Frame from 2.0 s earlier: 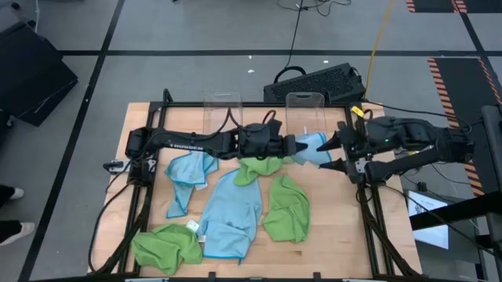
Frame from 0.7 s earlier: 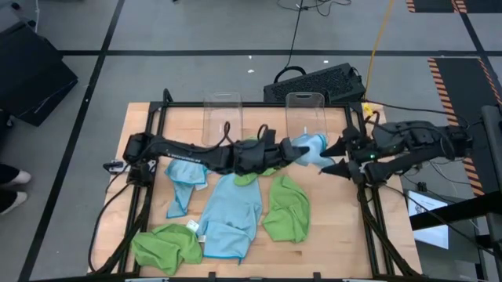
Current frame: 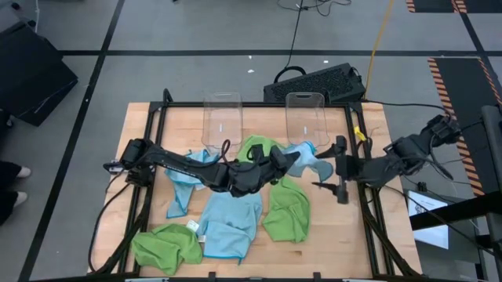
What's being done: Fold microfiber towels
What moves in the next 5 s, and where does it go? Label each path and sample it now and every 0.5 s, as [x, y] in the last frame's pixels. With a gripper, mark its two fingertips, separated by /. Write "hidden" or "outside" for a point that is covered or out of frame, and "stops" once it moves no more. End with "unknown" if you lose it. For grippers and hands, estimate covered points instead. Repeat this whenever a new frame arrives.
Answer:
folded light blue towel: [307, 159] [303, 151] [302, 145] [302, 140] [301, 131] [301, 118] [301, 108] [302, 110] [302, 113] [303, 117] [303, 123]
robot's left gripper: [299, 153]/[299, 152] [300, 149]/[300, 148] [301, 150]/[301, 149] [293, 152]/[299, 150] [250, 138]/[261, 139] [240, 143]/[252, 144] [241, 145]/[252, 145] stops
robot's right gripper: [311, 181]/[312, 158] [305, 167]/[309, 149] [306, 156]/[307, 155] [311, 143]/[311, 142] [315, 115]/[316, 114] [308, 103]/[308, 103] [305, 100]/[305, 99] [303, 119]/[303, 118] [302, 120]/[303, 120] [310, 99]/[310, 98] [309, 120]/[309, 120]

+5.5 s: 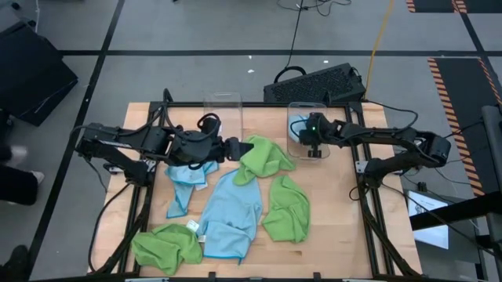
folded light blue towel: [304, 129] [304, 133] [304, 135] [304, 136] [308, 137] stops
robot's left gripper: [243, 145]/[254, 145] [243, 144]/[254, 144] [243, 142]/[254, 143] [242, 130]/[254, 132] [242, 130]/[254, 134] [235, 134]/[247, 142] [229, 187]/[240, 192] [226, 229]/[236, 229] [222, 256]/[231, 254] [208, 253]/[222, 252] [202, 243]/[214, 244]
robot's right gripper: [304, 135]/[304, 134] [301, 144]/[302, 135] [298, 138]/[303, 134] [298, 135]/[298, 135] [303, 140]/[303, 140] [306, 125]/[306, 125] [308, 135]/[308, 135] [315, 157]/[315, 157] [324, 172]/[324, 172] [327, 178]/[327, 178] [325, 176]/[325, 176]

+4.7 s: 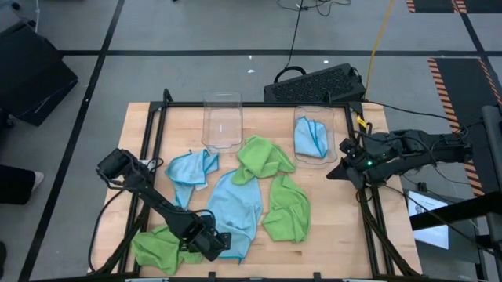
light blue microfiber towel: [231, 215] [231, 215] [234, 215] [240, 214] [245, 213] [260, 210] [275, 206] [280, 203] [277, 198] [272, 194] [274, 200]
robot's left gripper: [205, 250]/[220, 249] [202, 243]/[211, 244] [218, 244]/[218, 244] [252, 236]/[252, 236] [267, 218]/[267, 218] [285, 197]/[285, 197] [296, 182]/[296, 182] [300, 187]/[300, 187] [296, 179]/[297, 179] [273, 165]/[278, 175] [277, 175]/[282, 187]
robot's right gripper: [327, 177]/[327, 177] [325, 176]/[325, 176] [325, 176]/[325, 176] [325, 176]/[325, 176] [322, 178]/[322, 178] [302, 205]/[301, 198] [294, 199]/[296, 189] [297, 192]/[298, 189] [295, 193]/[295, 193] [296, 192]/[296, 192] [297, 206]/[297, 206]

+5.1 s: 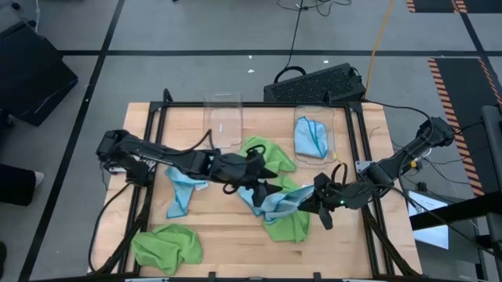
light blue microfiber towel: [274, 201] [276, 206] [278, 204] [279, 201] [275, 191] [266, 186] [260, 188] [259, 177] [260, 157] [262, 153] [263, 152]
robot's left gripper: [278, 176]/[283, 188] [282, 193]/[286, 204] [282, 204]/[285, 214] [286, 191]/[286, 191] [270, 166]/[270, 167] [253, 174]/[253, 174] [252, 172]/[252, 172] [255, 156]/[255, 156] [260, 128]/[260, 129] stops
robot's right gripper: [297, 208]/[297, 208] [307, 220]/[307, 220] [309, 213]/[309, 213] [307, 208]/[307, 208] [299, 194]/[299, 194] [296, 192]/[296, 192] [301, 207]/[303, 200] [297, 200]/[298, 192] [286, 198]/[287, 191] [276, 189]/[277, 182] [275, 184]/[277, 177]

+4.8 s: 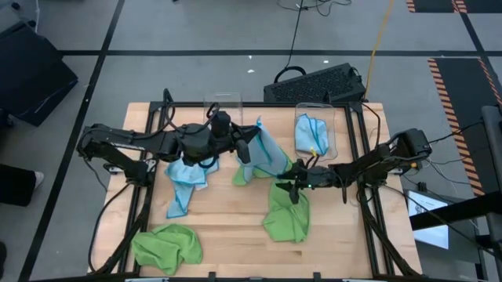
light blue microfiber towel: [263, 152] [263, 152] [263, 152] [259, 150] [260, 152] [258, 151] [257, 151] [256, 150] [258, 150] [259, 150] [262, 172]
robot's left gripper: [261, 126]/[261, 126] [261, 128]/[262, 128] [261, 127]/[261, 127] [257, 122]/[257, 122] [257, 122]/[257, 123] [257, 121]/[257, 121] [256, 120]/[257, 121] [256, 118]/[256, 118] [256, 118]/[256, 118] [256, 118]/[256, 118] [256, 155]/[257, 156]
robot's right gripper: [275, 184]/[277, 177] [276, 184]/[279, 177] [277, 183]/[280, 177] [277, 182]/[279, 177] [273, 184]/[274, 178] [272, 189]/[274, 179] [270, 192]/[272, 181] [263, 195]/[265, 184] [262, 192]/[263, 186] [263, 188]/[263, 187] [287, 186]/[287, 186]

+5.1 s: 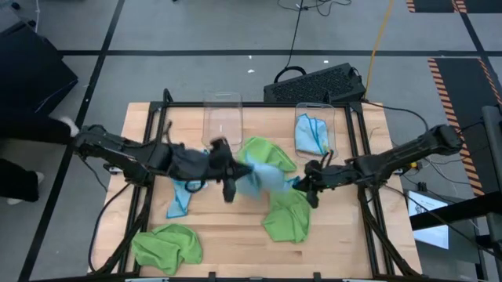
light blue microfiber towel: [263, 178] [264, 198] [265, 215] [266, 215] [266, 215] [267, 211] [270, 201] [275, 196] [271, 220] [267, 245] [269, 219]
robot's left gripper: [255, 169]/[255, 169] [247, 227]/[250, 238] [245, 222]/[251, 232] [246, 216]/[255, 227] [251, 218]/[254, 221] [253, 210]/[253, 210] [248, 188]/[248, 188] [240, 194]/[240, 194] [222, 224]/[222, 224] [220, 232]/[220, 232] [231, 197]/[231, 197]
robot's right gripper: [293, 187]/[293, 187] [305, 193]/[305, 193] [307, 197]/[307, 197] [307, 198]/[307, 198] [306, 198]/[306, 198] [309, 199]/[309, 199] [313, 190]/[313, 190] [315, 189]/[315, 189] [338, 219]/[338, 219] [342, 237]/[342, 237] [321, 204]/[321, 204]

